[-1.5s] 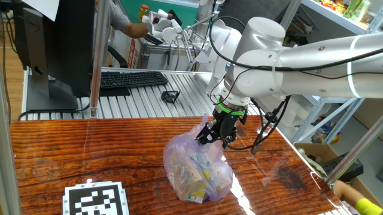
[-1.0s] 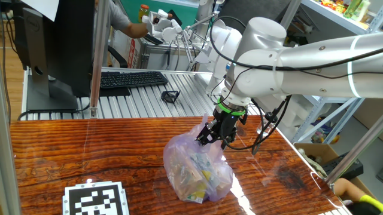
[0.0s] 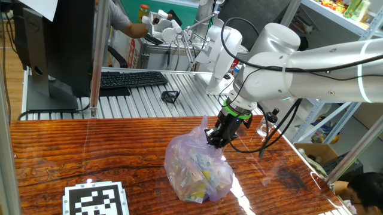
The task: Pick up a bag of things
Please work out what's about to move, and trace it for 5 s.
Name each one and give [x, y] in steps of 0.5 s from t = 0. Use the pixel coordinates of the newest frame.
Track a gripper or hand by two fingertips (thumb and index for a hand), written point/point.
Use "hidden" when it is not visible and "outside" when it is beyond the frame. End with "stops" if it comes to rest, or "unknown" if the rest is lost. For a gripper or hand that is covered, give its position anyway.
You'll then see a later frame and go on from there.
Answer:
hand on the right: [156, 21]/[170, 16] [156, 21]/[170, 15] [156, 20]/[169, 15] [156, 20]/[169, 15] [156, 20]/[169, 15] [155, 18]/[169, 13] [155, 15]/[169, 10] [155, 12]/[169, 6] [155, 10]/[168, 4] [155, 7]/[168, 2] [155, 5]/[168, 1]
gripper: [209, 154]/[209, 154] [209, 154]/[209, 154] [208, 154]/[208, 154] [208, 154]/[208, 154] [208, 154]/[208, 154] [209, 151]/[209, 151] [209, 146]/[209, 146] [209, 140]/[209, 140] [210, 136]/[210, 136] [211, 132]/[211, 132] [213, 127]/[213, 127]

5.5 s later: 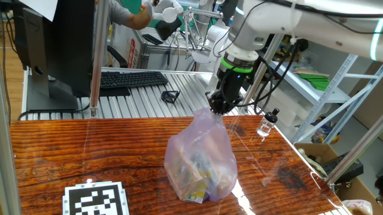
hand on the right: [156, 2]/[168, 0] [156, 1]/[167, 0] [156, 1]/[168, 0] [157, 1]/[168, 0] [157, 1]/[168, 0] [157, 1]/[169, 0] [158, 1]/[169, 0] [158, 1]/[169, 0] [157, 2]/[169, 0] [156, 4]/[168, 0] [153, 12]/[167, 6]
gripper: [215, 122]/[215, 122] [218, 118]/[218, 118] [222, 115]/[222, 115] [225, 114]/[225, 114] stops

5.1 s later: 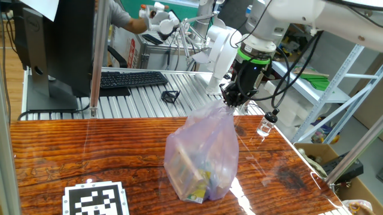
purple plastic bag of items: [203, 155] [203, 154] [203, 154] [203, 153] [203, 153] [203, 153] [203, 153] [203, 153] [202, 150] [201, 145] [205, 144]
hand on the right: [153, 14]/[167, 8] [152, 22]/[166, 16] [152, 27]/[166, 21] [152, 33]/[166, 26] [152, 37]/[166, 30] [153, 40]/[166, 34] [153, 41]/[167, 34] [153, 40]/[167, 34] [153, 37]/[167, 31] [154, 32]/[167, 26] [155, 29]/[168, 23]
gripper: [227, 114]/[227, 114] [227, 114]/[227, 114] [227, 114]/[227, 114] [227, 115]/[227, 115] [227, 115]/[227, 115] [226, 114]/[226, 114] [226, 114]/[226, 114] [226, 114]/[226, 114] [228, 102]/[228, 102] [232, 94]/[232, 94] [237, 85]/[237, 85]

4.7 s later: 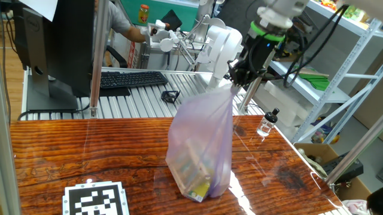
purple plastic bag of items: [202, 145] [207, 144] [210, 142] [210, 141] [213, 138] [215, 145] [213, 160] [213, 157] [213, 156] stops
hand on the right: [154, 31]/[168, 25] [155, 28]/[169, 22] [156, 26]/[170, 19] [157, 23]/[170, 16] [159, 20]/[172, 13] stops
gripper: [232, 92]/[232, 92] [238, 84]/[238, 84] [241, 81]/[241, 81] [246, 75]/[246, 75] [251, 66]/[251, 66] [255, 61]/[255, 61] [256, 54]/[256, 54] [256, 58]/[256, 58] [256, 55]/[256, 55] [256, 58]/[256, 58] [253, 59]/[253, 59]

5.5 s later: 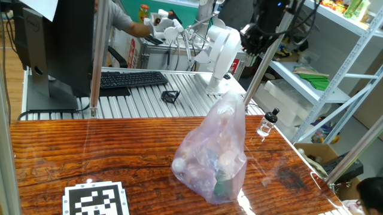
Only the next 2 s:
hand on the left: outside outside outside [130, 57]/[135, 56] [142, 64]/[151, 65]
hand on the right: [157, 21]/[171, 13] [157, 25]/[170, 18] [155, 31]/[169, 24] [155, 35]/[168, 28] [154, 36]/[168, 30]
gripper: [246, 66]/[246, 66] [240, 76]/[240, 76] [232, 90]/[232, 90] [230, 99]/[230, 99] [229, 103]/[229, 103]

